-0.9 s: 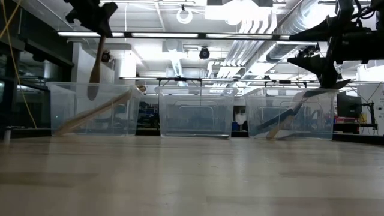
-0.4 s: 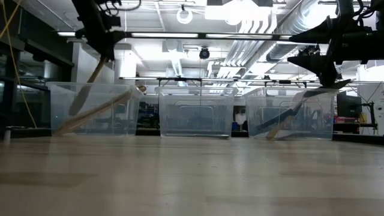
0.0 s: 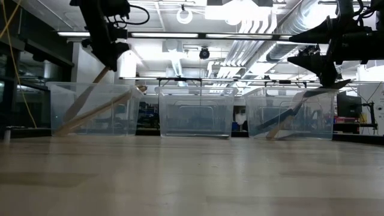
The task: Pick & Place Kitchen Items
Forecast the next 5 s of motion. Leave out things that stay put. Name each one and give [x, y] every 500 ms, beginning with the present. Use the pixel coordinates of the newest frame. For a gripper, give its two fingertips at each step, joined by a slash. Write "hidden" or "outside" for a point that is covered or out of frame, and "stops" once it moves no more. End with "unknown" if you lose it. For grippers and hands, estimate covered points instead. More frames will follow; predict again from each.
wooden spatula: [86, 94] [89, 113] stops
robot's left gripper: [111, 68]/[114, 69] [110, 69]/[117, 72] [135, 63]/[141, 59] [153, 45]/[157, 39] [155, 36]/[156, 24] [115, 32]/[105, 16] [100, 35]/[89, 20] [103, 48]/[95, 37] stops

